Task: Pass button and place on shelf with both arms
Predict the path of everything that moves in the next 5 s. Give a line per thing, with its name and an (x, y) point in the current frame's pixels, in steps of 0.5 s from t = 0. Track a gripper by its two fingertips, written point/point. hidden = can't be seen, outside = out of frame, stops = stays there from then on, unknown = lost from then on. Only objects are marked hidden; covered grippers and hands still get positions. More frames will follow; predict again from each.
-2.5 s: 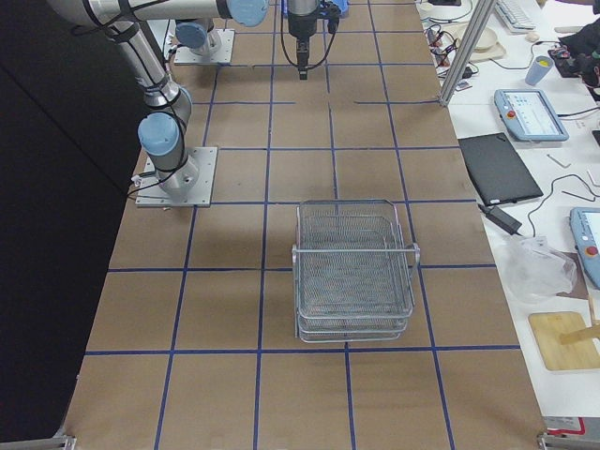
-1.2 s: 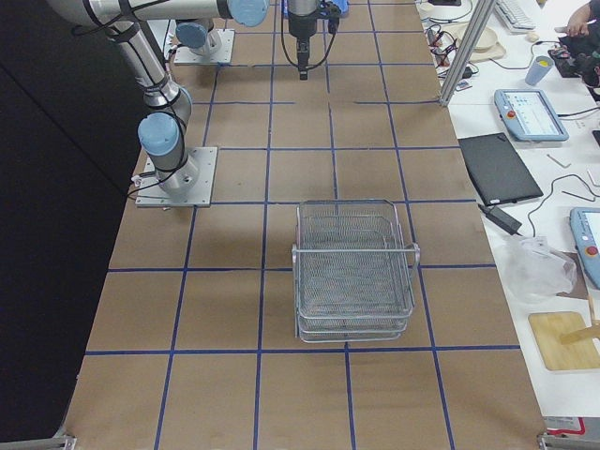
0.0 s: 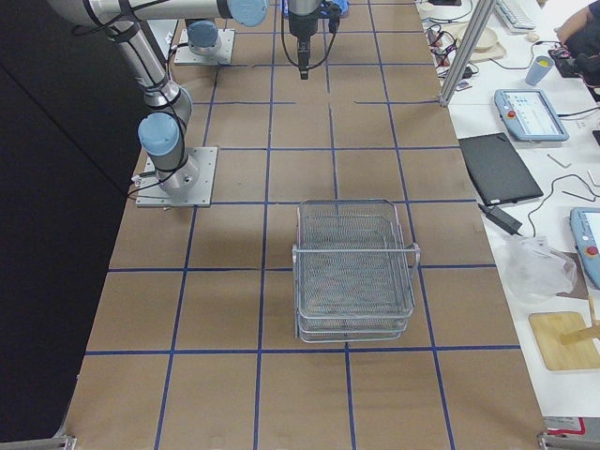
robot's left gripper: outside outside outside outside outside/(320, 0) outside/(320, 3) (333, 1)/(322, 5) outside/(325, 1) outside outside/(327, 1) (322, 11)/(311, 12)
robot's right gripper: (306, 60)/(305, 79) (306, 60)/(305, 79) (306, 60)/(305, 79) (306, 60)/(305, 79) (305, 61)/(304, 79) (304, 61)/(303, 80) (306, 61)/(305, 80) (307, 61)/(305, 80) (305, 58)/(299, 78) (312, 38)/(297, 59) (326, 32)/(303, 47)

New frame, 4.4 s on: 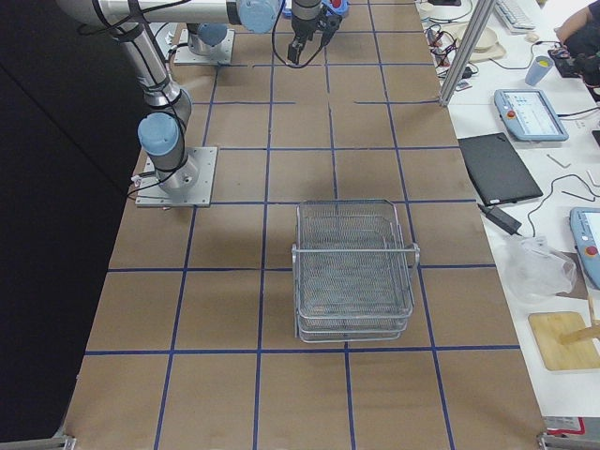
robot's left gripper: outside (324, 9)/(314, 10) (316, 13)/(306, 14) (317, 16)/(307, 17) stops
robot's right gripper: (310, 41)/(296, 63) (325, 32)/(303, 48) (330, 33)/(304, 43) (329, 31)/(303, 37) (330, 22)/(303, 27) (332, 34)/(306, 37) (332, 30)/(306, 33) (329, 25)/(303, 28) stops

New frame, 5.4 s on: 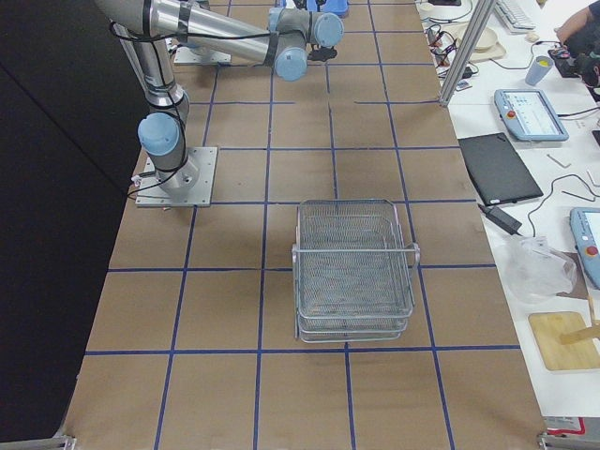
red push button: hidden hidden hidden hidden hidden (331, 88) (336, 119) (342, 160) (346, 194) (346, 208) (346, 217)
robot's left gripper: (319, 19)/(309, 20) (319, 19)/(309, 20) (321, 18)/(307, 20) (325, 13)/(300, 16) (330, 4)/(310, 6) outside outside outside outside outside outside
robot's right gripper: (326, 22)/(304, 25) (321, 20)/(309, 21) (321, 18)/(311, 19) (323, 19)/(312, 20) (331, 26)/(320, 29) (335, 67)/(327, 74) (333, 123)/(329, 132) (340, 161)/(338, 171) (348, 187)/(347, 198) (349, 200)/(347, 212) (347, 202)/(344, 221)

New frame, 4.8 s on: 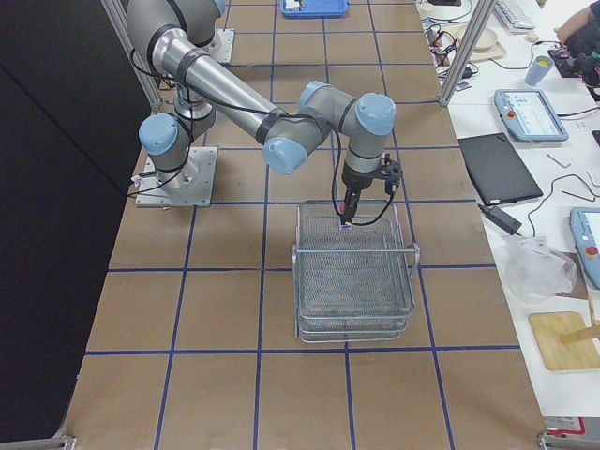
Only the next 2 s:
robot's right gripper: (348, 205)/(346, 219) (339, 185)/(334, 211) (319, 132)/(311, 157) (311, 75)/(308, 95) (290, 62)/(287, 80)

